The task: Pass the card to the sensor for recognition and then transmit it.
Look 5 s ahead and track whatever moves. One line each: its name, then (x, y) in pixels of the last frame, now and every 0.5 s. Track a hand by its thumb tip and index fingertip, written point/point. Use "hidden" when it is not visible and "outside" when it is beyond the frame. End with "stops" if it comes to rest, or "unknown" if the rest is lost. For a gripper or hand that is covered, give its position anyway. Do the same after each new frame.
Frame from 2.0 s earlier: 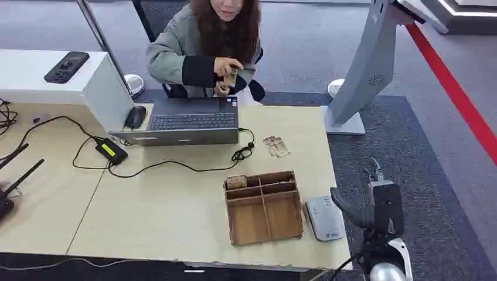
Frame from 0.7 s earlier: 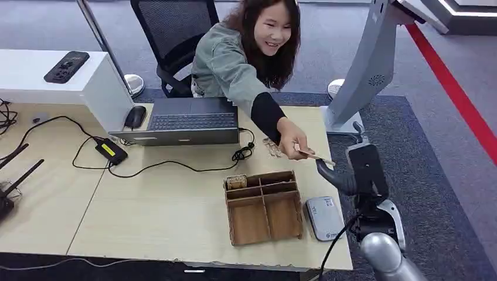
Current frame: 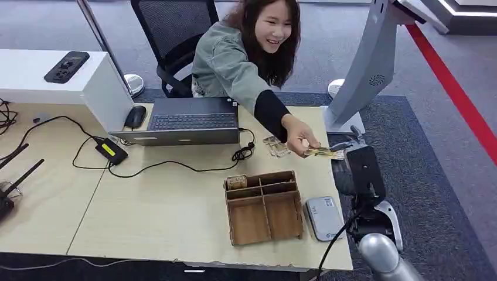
yellow printed card: (325, 153) (328, 158) (344, 177) (360, 195) (347, 205) (337, 213) (342, 195) (362, 127) (352, 96) (313, 102) (258, 81)
robot hand: (336, 158)/(329, 150) (339, 162)/(333, 153) (355, 181)/(351, 172) (370, 199)/(370, 191) (357, 209)/(356, 201) (346, 216)/(345, 208) (352, 198)/(349, 190) (375, 133)/(368, 120) (364, 104)/(355, 89) (322, 109)/(317, 95) (287, 139)/(306, 108)
human hand on the left: (306, 149)/(319, 147) (315, 82)/(319, 94) (266, 81)/(269, 91) (217, 79)/(218, 88) (217, 80)/(217, 89) (216, 82)/(216, 91) (215, 80)/(213, 89) (224, 77)/(223, 83) (298, 84)/(306, 78) (298, 102)/(311, 97) (251, 85)/(260, 80)
human hand on the right: outside outside outside (221, 85)/(217, 90) (219, 87)/(215, 92) (217, 89)/(214, 94) (215, 90)/(212, 95) (216, 90)/(212, 95) (226, 89)/(224, 94) (229, 88)/(229, 93) (243, 83)/(239, 89)

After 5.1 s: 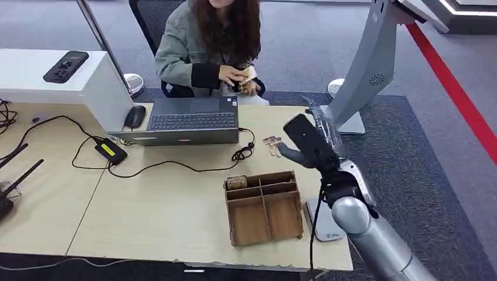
robot hand: (280, 146)/(305, 110) (280, 177)/(299, 136) (274, 189)/(287, 148) (270, 195)/(278, 151) (271, 198)/(277, 153) (271, 199)/(276, 157) (272, 191)/(274, 156) (270, 189)/(272, 159) (267, 187)/(271, 163) (266, 196)/(272, 151) (269, 193)/(272, 151)
human hand on the left: (240, 79)/(248, 75) (228, 85)/(233, 91) (219, 87)/(221, 94) stops
human hand on the right: (246, 82)/(241, 88) (230, 81)/(227, 88) (217, 83)/(215, 89) stops

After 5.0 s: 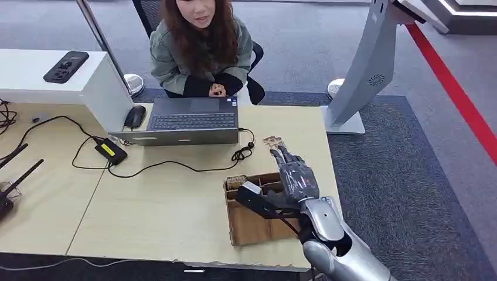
yellow printed card: (277, 186) (277, 186) (277, 186) (277, 186) (277, 185) (276, 183) (277, 179) (277, 176) hidden (370, 75) (322, 62)
robot hand: (269, 193)/(272, 151) (274, 191)/(276, 153) (277, 191)/(277, 158) (279, 189)/(277, 166) (281, 187)/(278, 174) (281, 185)/(279, 178) (283, 179)/(278, 173) (293, 162)/(288, 157) (339, 120)/(333, 112) (393, 71)/(385, 60) (358, 65)/(362, 50)
human hand on the left: (217, 88)/(217, 95) (217, 88)/(217, 95) (217, 88)/(217, 95) (217, 88)/(217, 95) (217, 88)/(217, 95) (217, 88)/(217, 95) (225, 80)/(229, 82) (241, 83)/(244, 91) (286, 88)/(296, 109) (344, 70)/(367, 87) (321, 58)/(324, 54)
human hand on the right: (214, 85)/(212, 91) (214, 85)/(212, 91) (214, 85)/(212, 91) (214, 85)/(212, 91) (214, 85)/(212, 91) (214, 85)/(212, 91) (226, 83)/(222, 89) (232, 82)/(228, 88) outside outside outside

